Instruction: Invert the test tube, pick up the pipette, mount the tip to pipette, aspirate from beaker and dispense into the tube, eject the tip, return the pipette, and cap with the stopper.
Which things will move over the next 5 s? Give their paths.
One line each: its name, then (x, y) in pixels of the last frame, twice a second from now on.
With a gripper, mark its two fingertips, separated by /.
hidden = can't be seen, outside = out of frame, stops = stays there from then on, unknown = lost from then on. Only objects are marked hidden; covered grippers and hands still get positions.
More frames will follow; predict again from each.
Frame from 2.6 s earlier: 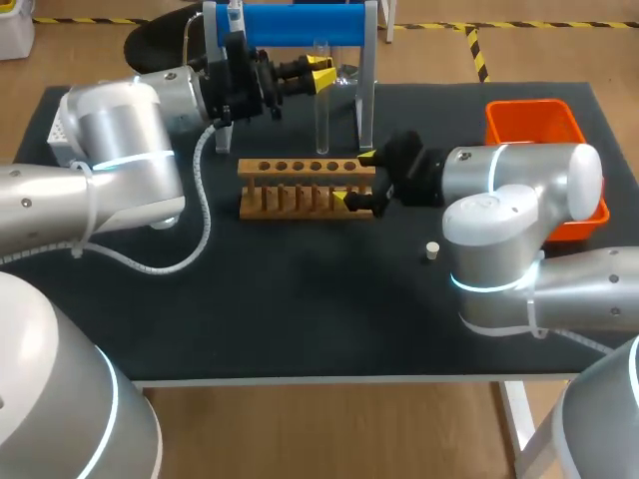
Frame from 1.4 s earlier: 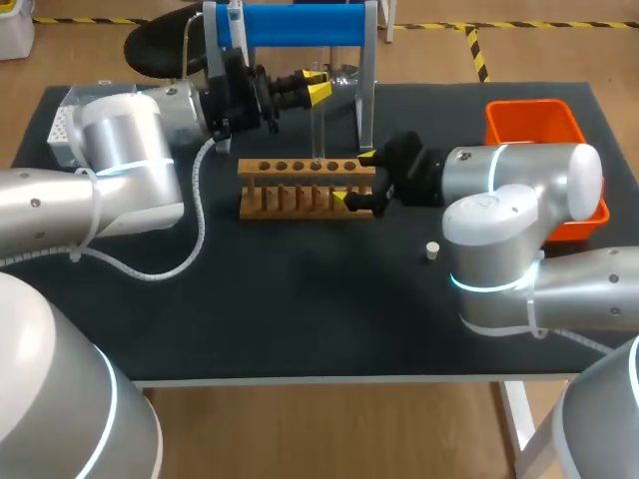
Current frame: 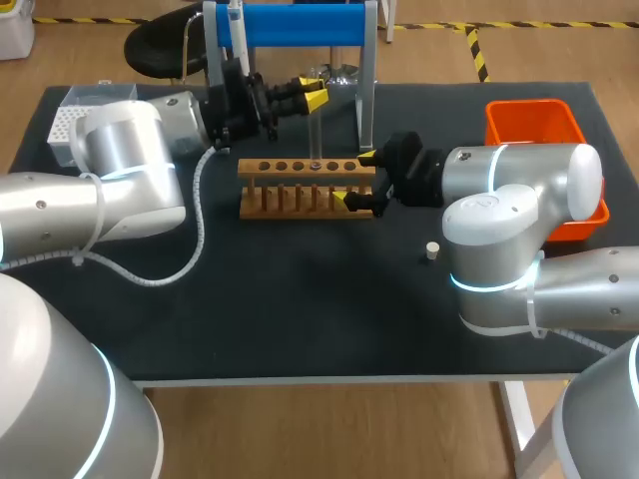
clear glass test tube: (315, 120) (315, 123) (314, 125) (315, 126) (315, 129) (315, 132) (315, 136) (314, 140) (314, 143) (315, 147) (315, 150)
robot's left gripper: (324, 84)/(327, 91) (324, 87)/(327, 94) (324, 90)/(327, 97) (327, 91)/(329, 97) (328, 98)/(330, 104) (326, 102)/(329, 108) (326, 107)/(328, 113) (323, 112)/(325, 119) (325, 116)/(327, 122) (327, 118)/(329, 125) (326, 122)/(328, 129)

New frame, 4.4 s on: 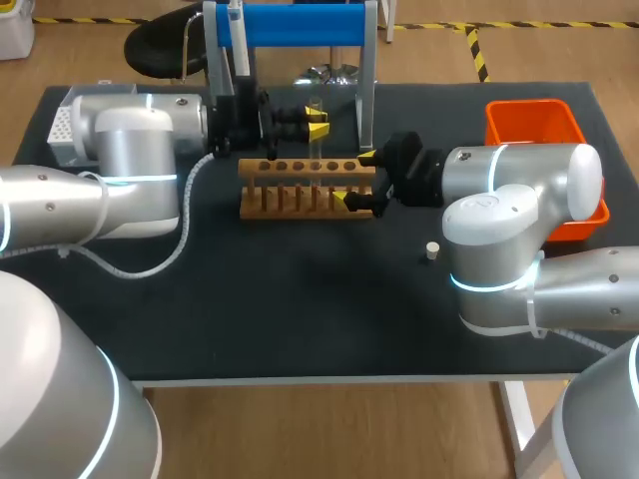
robot's left gripper: (327, 118)/(329, 125) (326, 122)/(328, 129) (327, 125)/(328, 132) (327, 122)/(330, 139) (318, 108)/(325, 139) (272, 101)/(283, 131) (267, 103)/(280, 133) (179, 108)/(205, 130) (90, 125)/(129, 137) (73, 121)/(119, 129) (72, 116)/(117, 122)

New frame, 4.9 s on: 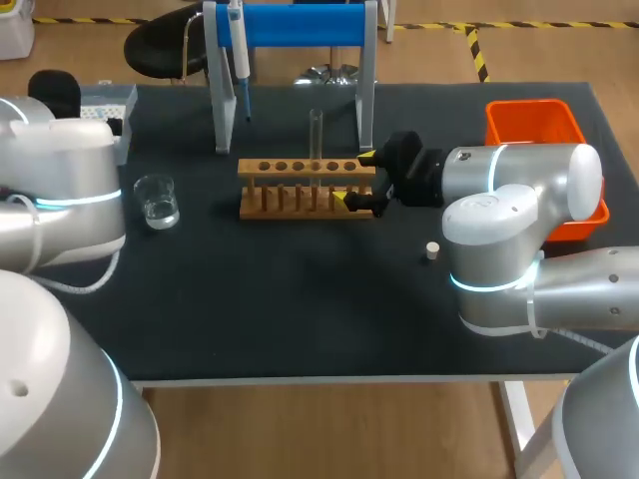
robot's left gripper: (72, 116)/(117, 122) (70, 112)/(114, 117) (72, 110)/(115, 114) (72, 111)/(115, 115) (72, 111)/(115, 115) (72, 112)/(114, 115) (78, 106)/(116, 110) (84, 104)/(113, 107) (86, 103)/(110, 106) stops

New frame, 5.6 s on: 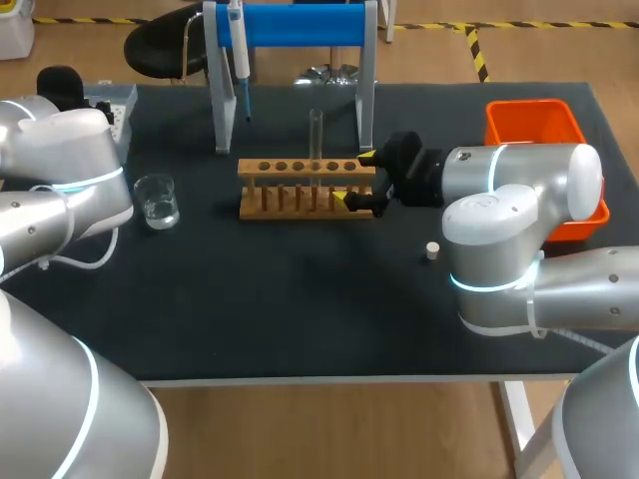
robot's left gripper: (89, 102)/(106, 105) (90, 104)/(107, 107) (91, 104)/(105, 106) (92, 103)/(104, 105) (93, 105)/(105, 107) (98, 106)/(101, 107) (99, 103)/(102, 104) (99, 97)/(102, 97) (98, 89)/(101, 90) (95, 79)/(98, 80) (105, 73)/(108, 74)

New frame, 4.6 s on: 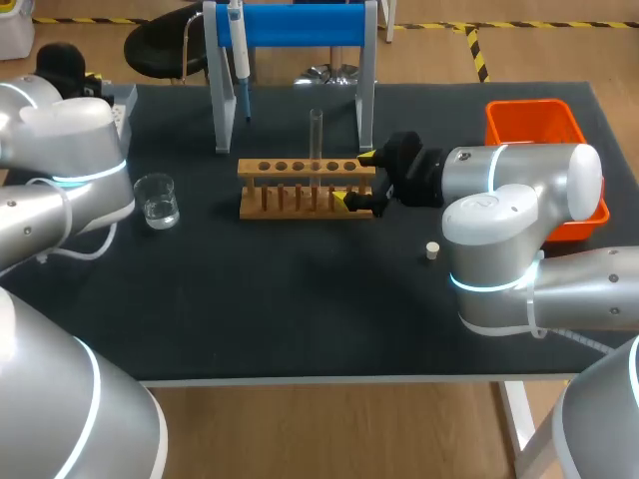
blue pipette tip: hidden hidden hidden hidden (180, 98) (231, 123) (268, 127) (279, 126) (282, 129) (287, 132) (310, 143)
robot's left gripper: (94, 77)/(97, 77) (110, 72)/(113, 73) (101, 71)/(104, 72) (138, 65)/(140, 67) (187, 80)/(190, 82) (244, 110)/(245, 113) (288, 112)/(289, 115) (292, 108)/(293, 111) (292, 108)/(293, 111) (300, 113)/(300, 116) (323, 128)/(323, 131)
robot's right gripper: (333, 195)/(355, 163) (333, 195)/(355, 163) (333, 195)/(355, 163) (333, 195)/(355, 163) (333, 195)/(355, 163) (333, 195)/(355, 163) (333, 195)/(355, 163) (333, 195)/(355, 163) (332, 187)/(349, 152) (347, 192)/(353, 152) (353, 196)/(354, 154)

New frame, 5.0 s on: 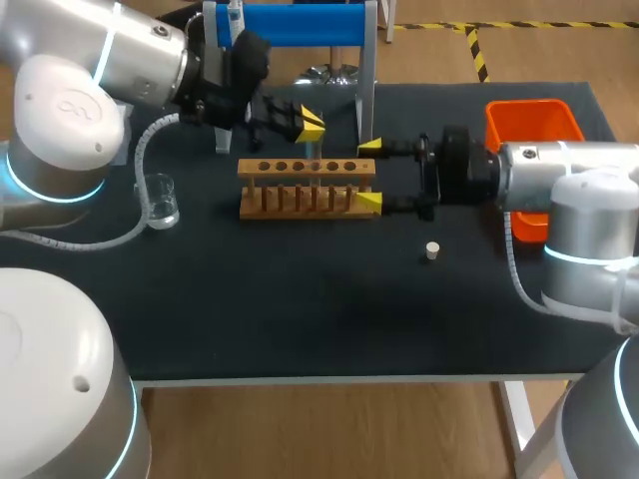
blue pipette tip: (310, 143) (312, 146) (312, 146) (312, 146) (312, 146) (312, 146) (331, 151) (381, 163) (430, 175) (459, 182) (473, 185)
robot's left gripper: (323, 128)/(323, 131) (325, 131)/(326, 135) (326, 132)/(326, 135) (326, 132)/(326, 135) (326, 132)/(326, 135) (326, 132)/(326, 135) (325, 131)/(326, 135) (323, 117)/(329, 151) stops
robot's right gripper: (353, 196)/(354, 154) (339, 189)/(336, 146) (318, 167)/(311, 134) (304, 158)/(298, 138) (300, 157)/(294, 138) (297, 158)/(292, 141) (295, 153)/(295, 150) (331, 159)/(330, 157) (408, 177)/(408, 174) (456, 191)/(455, 188) (460, 191)/(459, 189)

